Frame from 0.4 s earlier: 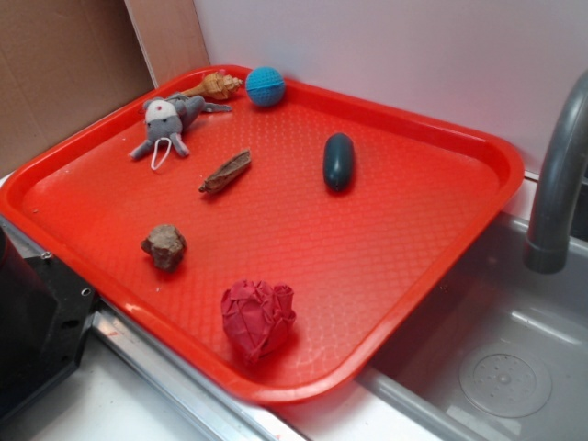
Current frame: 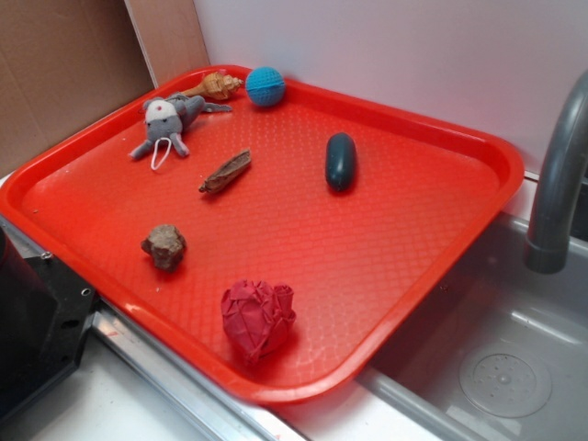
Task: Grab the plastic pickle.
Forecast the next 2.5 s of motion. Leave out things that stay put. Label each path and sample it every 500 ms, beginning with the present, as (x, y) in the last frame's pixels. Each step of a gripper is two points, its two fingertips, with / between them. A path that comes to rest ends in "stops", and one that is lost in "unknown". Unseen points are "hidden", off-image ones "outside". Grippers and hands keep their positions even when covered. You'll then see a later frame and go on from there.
robot's right gripper: outside (127, 64)/(197, 76) (253, 128)/(327, 129) (279, 150)/(353, 150) (307, 168)/(379, 168) (338, 172)/(406, 173)

